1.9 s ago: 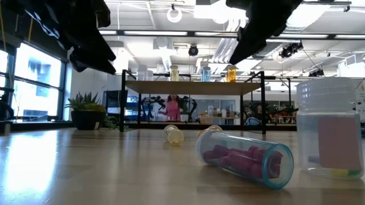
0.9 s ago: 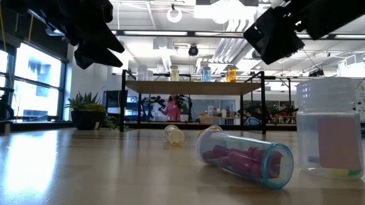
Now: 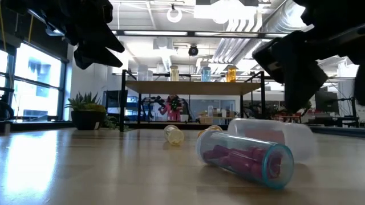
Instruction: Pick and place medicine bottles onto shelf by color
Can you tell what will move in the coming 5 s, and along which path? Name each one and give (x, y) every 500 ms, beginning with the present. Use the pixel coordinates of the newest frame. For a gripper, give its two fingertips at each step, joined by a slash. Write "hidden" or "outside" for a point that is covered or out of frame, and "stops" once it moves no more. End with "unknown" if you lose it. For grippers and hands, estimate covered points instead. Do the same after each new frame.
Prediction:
clear bottle with pink label: (271, 141) (253, 139) (235, 137) (226, 136) (230, 136) (229, 136) (230, 136) (234, 135) (206, 102) (177, 70) hidden
robot's left gripper: (122, 65)/(123, 52) (124, 64)/(126, 50) (131, 82)/(132, 73) (135, 84)/(134, 80) (137, 86)/(138, 82) (137, 86)/(137, 82) (137, 86)/(137, 82) (137, 87)/(137, 83) (135, 87)/(131, 81) (142, 70)/(135, 57) (167, 28)/(162, 12)
robot's right gripper: (351, 105)/(290, 112) (271, 101)/(246, 102) (234, 102)/(226, 105) (211, 68)/(219, 88) (217, 71)/(235, 94) (228, 114)/(252, 133) (216, 129)/(243, 148) (235, 142)/(260, 157) (238, 143)/(250, 152) (174, 73)/(183, 84) (179, 8)/(184, 19)

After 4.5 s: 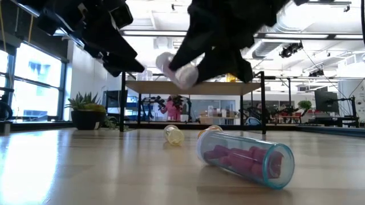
clear bottle with pink label: (177, 70) hidden hidden hidden (171, 5) (171, 6) (170, 9) (163, 27) (148, 54) (141, 66) (141, 71)
robot's left gripper: (142, 70)/(135, 57) (167, 28)/(162, 12) outside (171, 1)/outside outside (171, 1)/outside (171, 1)/outside (167, 21)/(170, 16) (146, 46)/(152, 45) (139, 60)/(145, 59) (139, 65)/(146, 64)
robot's right gripper: (174, 73)/(183, 84) (179, 8)/(184, 19) outside/(185, 5) (175, 6)/(179, 12) (166, 4)/(170, 10) (166, 8)/(170, 14) (167, 10)/(171, 17) outside/(184, 10) outside/(200, 4) stops

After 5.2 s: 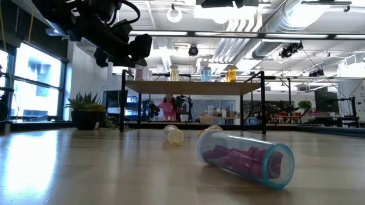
robot's left gripper: (140, 66)/(146, 65) (141, 67)/(148, 66) (142, 67)/(148, 66) (141, 68)/(150, 66) (141, 59)/(150, 56) (140, 41)/(147, 36) (127, 25)/(129, 16) (111, 42)/(112, 34) (111, 44)/(111, 36) stops
robot's right gripper: outside/(201, 6) outside/(201, 6) outside/(201, 6) outside/(201, 6) outside/(201, 7) (195, 7)/(200, 21) (186, 0)/(193, 17) (178, 42)/(191, 54) (171, 92)/(189, 102) (164, 117)/(184, 123) (165, 137)/(184, 141)

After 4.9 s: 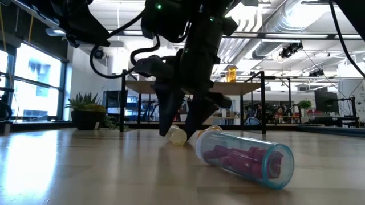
yellow pill bottle: (176, 135) (171, 112) (166, 88) (178, 66) (203, 56) (214, 57) (197, 38) (186, 6) hidden (182, 0) (180, 5)
robot's left gripper: (110, 44)/(110, 37) (110, 44)/(110, 37) (110, 45)/(110, 38) (109, 46)/(109, 38) (109, 45)/(109, 38) (112, 51)/(112, 45) (141, 36)/(141, 25) (167, 21)/(165, 7) (179, 8)/outside (179, 5)/outside (179, 12)/outside
robot's right gripper: (164, 136)/(184, 140) (172, 139)/(181, 141) (157, 98)/(163, 99) (172, 67)/(175, 68) (197, 51)/(199, 50) (209, 60)/(212, 61) (189, 41)/(190, 45) outside outside outside outside/(176, 2)

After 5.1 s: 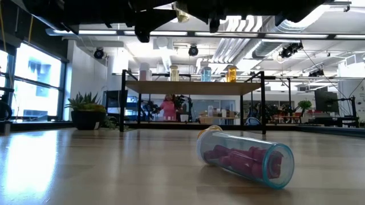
yellow pill bottle: (180, 7) (178, 8) (175, 9) (173, 10) (172, 18) (172, 31) (169, 44) (168, 49) (169, 46) (170, 43) (171, 40)
robot's left gripper: (179, 12)/outside (178, 20)/(178, 6) (178, 20)/(178, 12) (178, 19)/(178, 14) (177, 28)/(178, 24) (174, 39)/(176, 37) (171, 52)/(173, 50) (170, 57)/(172, 55) (170, 57)/(172, 55) (171, 54)/(173, 52) (173, 50)/(175, 47)
robot's right gripper: outside/(176, 4) outside/(170, 3) outside/(170, 4) (169, 2)/(169, 7) (168, 13)/(169, 23) (184, 31)/(187, 39) outside/(196, 6) (175, 14)/(179, 21) (169, 34)/(172, 38) (167, 32)/(171, 37) (165, 26)/(168, 32)

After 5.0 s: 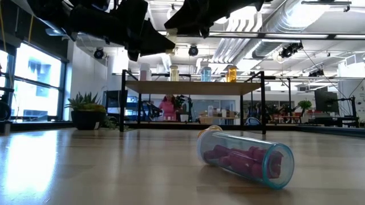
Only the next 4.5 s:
yellow pill bottle: (171, 40) (171, 40) (171, 40) (174, 45) (177, 51) (175, 60) (173, 69) (173, 72) stops
robot's left gripper: (173, 50)/(175, 47) (173, 48)/(175, 46) (173, 49)/(175, 46) (173, 51)/(176, 42) (155, 41)/(156, 32) (145, 46)/(147, 39) stops
robot's right gripper: (165, 26)/(168, 32) (166, 29)/(169, 33) (167, 30)/(169, 34) (169, 34)/(171, 38) (172, 36)/(175, 38) (170, 50)/(174, 52) (168, 61)/(171, 62) (168, 66)/(172, 66) stops

